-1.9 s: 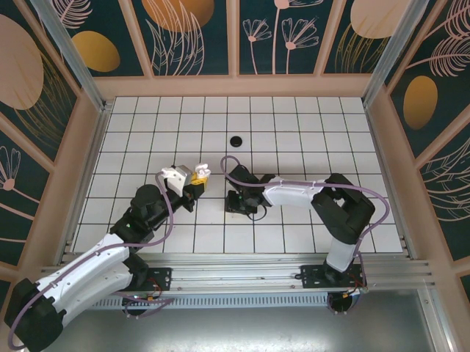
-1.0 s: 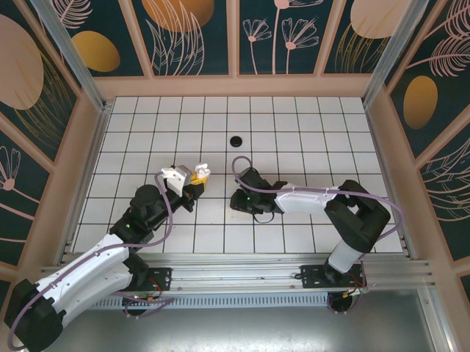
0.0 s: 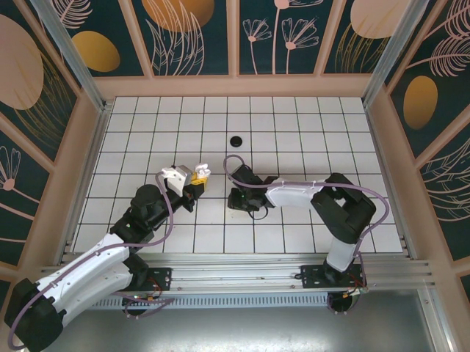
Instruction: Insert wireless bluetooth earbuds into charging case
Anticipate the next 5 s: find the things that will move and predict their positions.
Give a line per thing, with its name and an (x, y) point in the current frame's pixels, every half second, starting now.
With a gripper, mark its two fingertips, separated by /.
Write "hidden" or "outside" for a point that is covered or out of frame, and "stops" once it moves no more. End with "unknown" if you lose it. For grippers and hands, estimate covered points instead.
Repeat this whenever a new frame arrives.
white earbud charging case: (202, 173) (202, 173) (214, 171) (226, 170) (233, 167) (238, 165) (237, 163) (236, 162) (236, 161) stops
white wireless earbud: hidden hidden hidden (266, 158) (256, 156) (246, 155) (243, 155) (242, 154) (240, 154) stops
white wireless earbud: (199, 172) (199, 172) (211, 170) (223, 168) (230, 166) (234, 164) (233, 161) (233, 160) (232, 159) stops
robot's left gripper: (201, 175)/(204, 177) (201, 175)/(204, 177) (204, 175)/(207, 177) (224, 173)/(226, 176) (235, 167)/(237, 170) (237, 167)/(238, 170) (237, 165)/(238, 168) (238, 164)/(238, 167) (238, 164)/(238, 166) stops
robot's right gripper: (230, 203)/(236, 204) (231, 202)/(232, 202) (235, 192)/(236, 192) (265, 159)/(265, 159) (259, 153)/(259, 153) (247, 157)/(247, 157) (245, 157)/(245, 157) (244, 154)/(244, 154) (243, 154)/(243, 154) (242, 154)/(242, 154) (238, 161)/(243, 154)

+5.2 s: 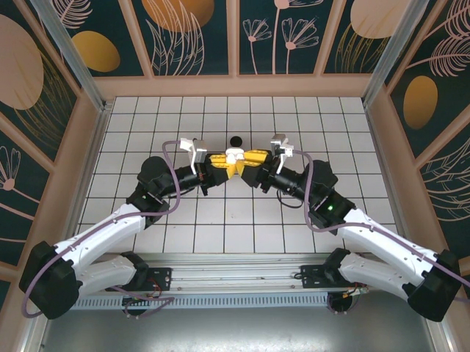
white earbud charging case: (234, 158) (234, 159) (236, 161) (239, 164) (241, 164) (239, 163) (236, 163) (240, 166) (243, 165) (242, 162) (241, 178)
robot's left gripper: (234, 161)/(236, 163) (234, 161)/(235, 164) (236, 164)/(237, 167) (239, 165)/(240, 168) (240, 165)/(241, 168) (238, 164)/(240, 167) (235, 162)/(236, 165) (240, 165)/(241, 167) (243, 168)/(243, 170) (242, 161)/(243, 163) (238, 178)/(240, 179)
robot's right gripper: (238, 163)/(244, 154) (247, 154)/(257, 145) (249, 135)/(257, 132) (242, 145)/(245, 145) (236, 151)/(239, 151) (239, 151)/(241, 149) (254, 142)/(258, 139) (238, 151)/(242, 148) (241, 155)/(243, 153) (240, 158)/(249, 152) (265, 150)/(277, 149)

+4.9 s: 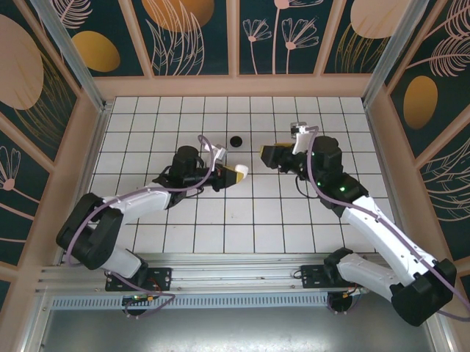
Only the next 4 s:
white earbud charging case: (241, 172) (242, 203) (239, 208) stops
robot's left gripper: (240, 173)/(241, 174) (241, 205)/(243, 206) (237, 208)/(242, 210) (227, 196)/(239, 201) (184, 142)/(209, 149) (128, 144)/(155, 142) (118, 148)/(145, 143) (121, 157)/(148, 152) (126, 160)/(152, 156)
robot's right gripper: (261, 147)/(273, 144) (273, 167)/(285, 169) (269, 175)/(280, 178) (275, 172)/(288, 175) (313, 155)/(337, 164) (333, 158)/(358, 168) (327, 160)/(352, 166) (320, 156)/(345, 160) (319, 156)/(345, 159)

